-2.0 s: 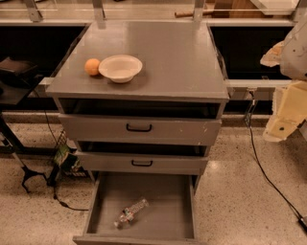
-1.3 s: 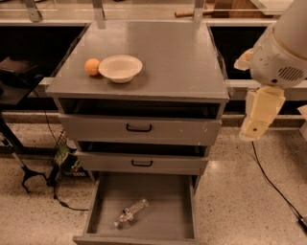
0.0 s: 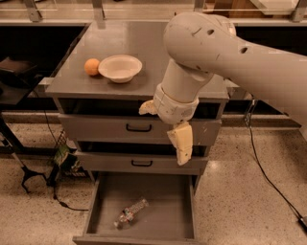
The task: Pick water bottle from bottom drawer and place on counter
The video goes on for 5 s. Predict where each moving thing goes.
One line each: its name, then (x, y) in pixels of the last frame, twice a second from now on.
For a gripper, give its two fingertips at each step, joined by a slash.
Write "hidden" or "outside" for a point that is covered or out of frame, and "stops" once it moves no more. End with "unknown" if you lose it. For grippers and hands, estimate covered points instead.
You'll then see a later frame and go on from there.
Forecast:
robot gripper: (182, 163)/(140, 111) (179, 166)/(135, 115) (166, 175)/(122, 133) (153, 186)/(111, 154) (140, 196)/(99, 174) (140, 203)/(101, 184) (138, 203)/(99, 185) (141, 209)/(104, 190) (143, 215)/(110, 196) (138, 218)/(107, 199) (136, 220)/(107, 201)

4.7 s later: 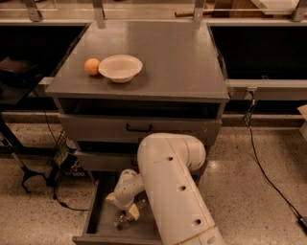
clear plastic water bottle: (131, 213) (131, 213) (131, 213) (131, 213) (130, 212) (129, 211) (130, 210) (134, 209) (141, 207) (148, 185) (155, 162)
robot gripper: (137, 219)/(106, 200) (136, 221)/(108, 202) (135, 223)/(110, 205) (134, 223)/(112, 207) (132, 222)/(116, 209) (131, 221)/(120, 210) (132, 218)/(123, 209) (136, 216)/(127, 207) (146, 214)/(135, 205) (153, 193)/(141, 182) (160, 172)/(148, 160)

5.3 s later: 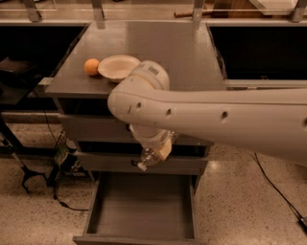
clear plastic water bottle: (160, 147) (166, 125) (173, 102) (157, 84) (143, 74) (142, 72) (153, 69) (164, 72) (174, 75) (172, 74) (170, 74)
robot gripper: (165, 157)/(152, 145) (172, 137)/(158, 122) (179, 117)/(164, 99) (164, 95)/(150, 80) (150, 80)/(138, 68) (149, 78)/(137, 66) (160, 75)/(148, 64) (172, 79)/(160, 67) (180, 82)/(168, 69) (179, 81)/(167, 69) (178, 82)/(163, 67)

